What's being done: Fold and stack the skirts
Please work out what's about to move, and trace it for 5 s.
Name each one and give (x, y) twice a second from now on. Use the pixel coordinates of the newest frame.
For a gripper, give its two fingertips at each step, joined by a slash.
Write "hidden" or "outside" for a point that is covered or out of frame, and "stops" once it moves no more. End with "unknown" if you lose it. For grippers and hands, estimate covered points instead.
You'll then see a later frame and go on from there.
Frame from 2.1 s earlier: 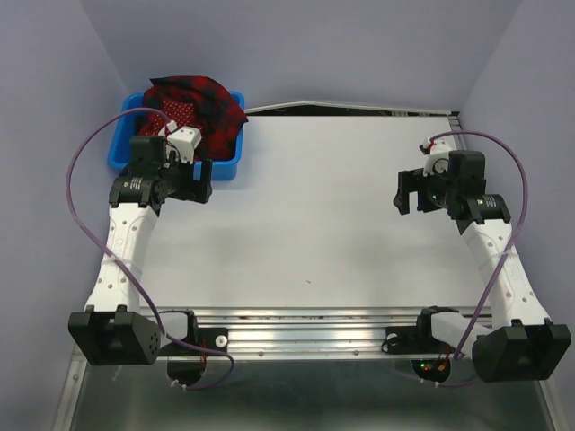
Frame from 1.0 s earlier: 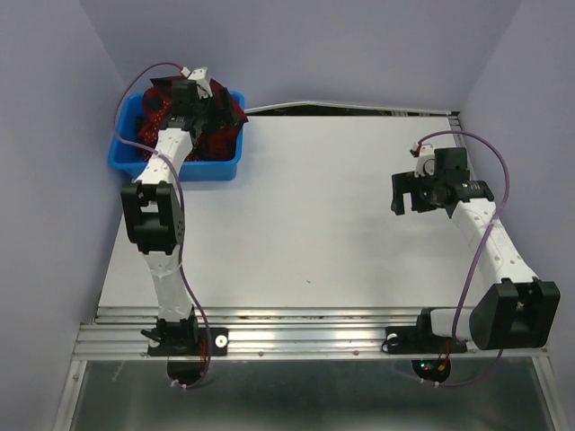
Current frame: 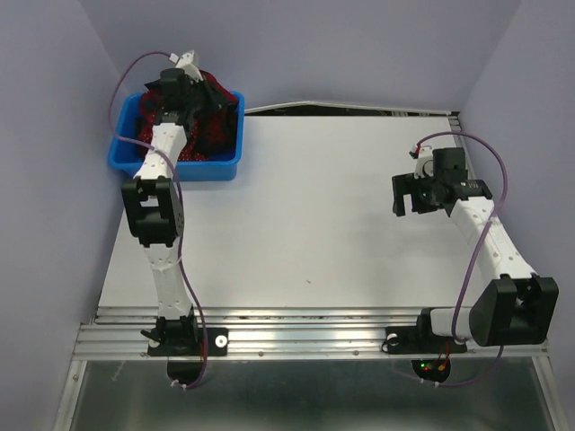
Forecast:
red plaid skirt: (198, 111) (193, 87) (211, 87) (263, 139) (282, 192) (295, 214) stops
red polka-dot skirt: (170, 135) (171, 145) (163, 153) stops
robot's left gripper: (225, 97)/(225, 97) (186, 27)/(186, 27) outside (254, 59)/(254, 59) (267, 83)/(267, 83) (335, 145)/(335, 145) (306, 140)/(325, 148) (302, 165)/(315, 176) (317, 202)/(326, 219) (304, 200)/(316, 224) (319, 211)/(328, 237)
robot's right gripper: (394, 209)/(424, 204) (395, 206)/(425, 201) (393, 205)/(423, 200) (389, 203)/(417, 195) (389, 200)/(417, 192) (389, 207)/(416, 196) (382, 216)/(393, 210) (345, 239)/(354, 227) (347, 237)/(358, 225) (361, 225)/(372, 219) (353, 230)/(362, 228)

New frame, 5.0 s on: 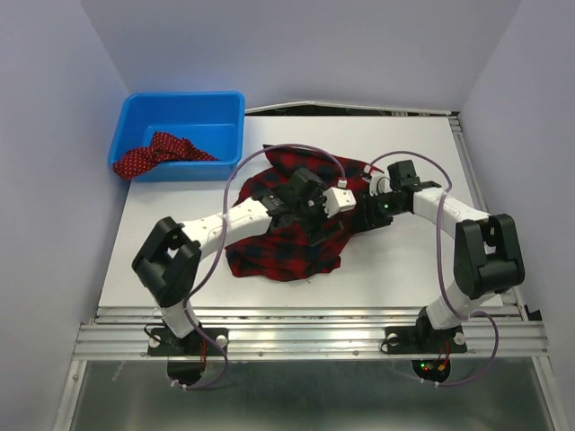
red plaid skirt: (297, 213) (297, 216) (291, 216) (285, 218) (287, 224) (287, 224) (294, 229) (304, 235) stops
robot's left gripper: (318, 212)/(328, 237) (319, 227)/(320, 231) (302, 193)/(302, 193) (286, 206)/(286, 206) (287, 211)/(287, 211) (287, 211)/(287, 211) (283, 209)/(283, 209) (291, 208)/(291, 208) (295, 206)/(302, 214) (305, 156)/(313, 173) (299, 158)/(307, 173)
robot's right gripper: (353, 230)/(362, 228) (355, 238)/(362, 237) (363, 237)/(363, 237) (368, 229)/(376, 225) (326, 230)/(332, 224) (329, 239)/(332, 235) (342, 224)/(342, 224) (389, 235)/(390, 235) (391, 219)/(404, 207) (393, 223)/(405, 219) (386, 222)/(395, 221)

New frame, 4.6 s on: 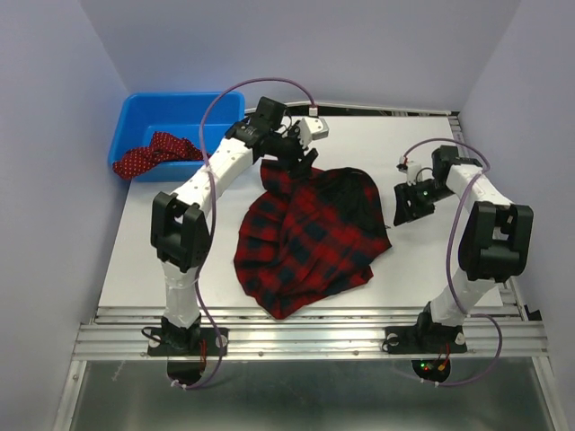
red plaid skirt: (307, 236) (307, 236) (307, 236) (302, 235) (305, 220) (317, 195) (294, 188) (238, 208) (239, 208) (240, 208) (248, 207)
robot's left gripper: (304, 158)/(311, 175) (299, 158)/(308, 173) (302, 167)/(312, 179) (296, 182)/(296, 182) (283, 142)/(283, 142) (284, 128)/(284, 128) (229, 121)/(229, 121) (240, 191)/(240, 191) (231, 198)/(231, 198) (227, 199)/(227, 199) (216, 218)/(221, 223)
robot's right gripper: (394, 224)/(405, 221) (385, 222)/(394, 221) (372, 228)/(379, 226) (381, 226)/(381, 226) (398, 198)/(398, 198) (434, 140)/(434, 140) (502, 137)/(502, 137) (400, 186)/(417, 174) (297, 223)/(307, 219) (282, 231)/(293, 231) (288, 214)/(288, 214)

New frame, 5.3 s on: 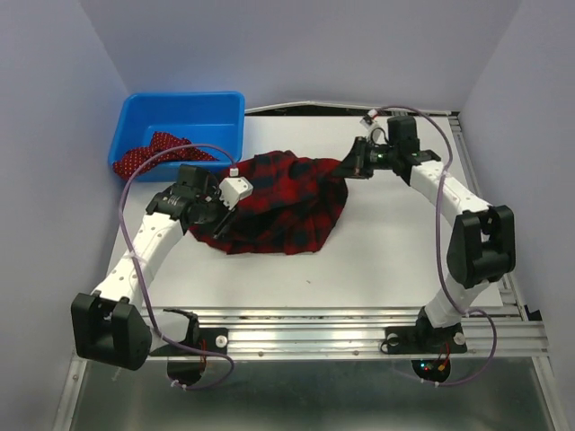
red plaid skirt: (276, 205) (300, 200) (307, 199) (308, 200) (313, 203) (350, 180) (339, 217) (327, 239) stops
robot's left gripper: (221, 220)/(229, 230) (254, 208)/(263, 223) (259, 210)/(262, 241) (279, 221)/(273, 249) (272, 209)/(271, 211) (282, 132)/(283, 135) (276, 176)/(278, 179) (268, 198)/(269, 200) stops
robot's right gripper: (329, 174)/(329, 174) (365, 203)/(366, 203) (368, 207)/(368, 207) (369, 212)/(369, 212) (388, 187)/(388, 188) (445, 127)/(445, 127) (419, 184)/(419, 184) (401, 207)/(410, 220) (411, 188)/(428, 170) (388, 209)/(391, 183) (379, 201)/(379, 190)

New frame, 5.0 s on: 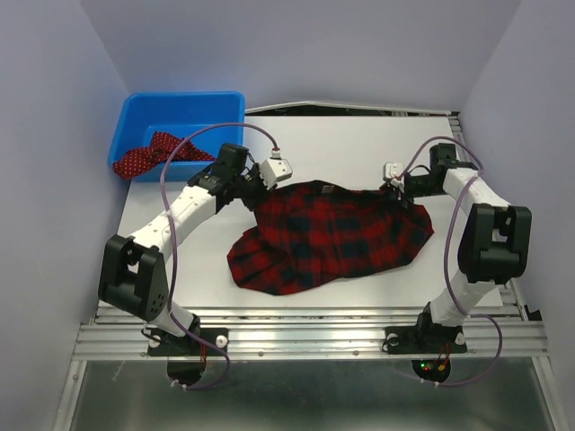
red plaid skirt: (327, 236) (323, 210) (350, 115) (334, 174) (333, 155) (337, 185) (338, 183) (337, 170) (352, 225) (341, 217) (341, 217)
robot's left gripper: (268, 197)/(269, 199) (263, 160)/(265, 162) (301, 127)/(303, 130) (252, 106)/(254, 108) (254, 116)/(256, 118) (246, 129)/(249, 132) (260, 108)/(262, 110) (250, 134)/(252, 137) (276, 158)/(278, 159) (262, 133)/(284, 142) (274, 180)/(277, 182)
robot's right gripper: (379, 202)/(379, 189) (391, 155)/(391, 155) (414, 94)/(414, 94) (422, 96)/(422, 96) (425, 105)/(425, 105) (429, 114)/(429, 114) (425, 94)/(425, 94) (434, 120)/(434, 120) (424, 144)/(424, 144) (422, 152)/(446, 145) (416, 195)/(425, 190)

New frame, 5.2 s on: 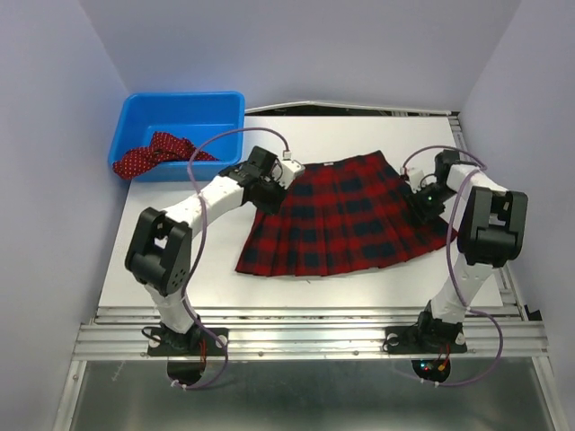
red plaid skirt: (341, 217) (333, 220) (333, 209) (333, 213) (329, 221) (323, 214) (318, 219) (311, 232) (315, 241) (318, 251) (320, 257)
robot's left gripper: (276, 210)/(278, 211) (297, 181)/(297, 181) (284, 156)/(290, 162) (284, 206)/(289, 210) (299, 177)/(302, 180) (284, 166)/(291, 172) (287, 202)/(293, 209) (296, 207)/(301, 213) (295, 214)/(298, 217) (307, 258)/(307, 259) (289, 133)/(297, 149)
robot's right gripper: (412, 228)/(421, 223) (380, 262)/(383, 255) (376, 187)/(384, 182) (386, 198)/(393, 194) (362, 258)/(365, 254) (371, 210)/(376, 209) (370, 231)/(372, 231) (346, 232)/(349, 232) (357, 218)/(360, 217) (366, 235)/(369, 233) (363, 157)/(376, 149)

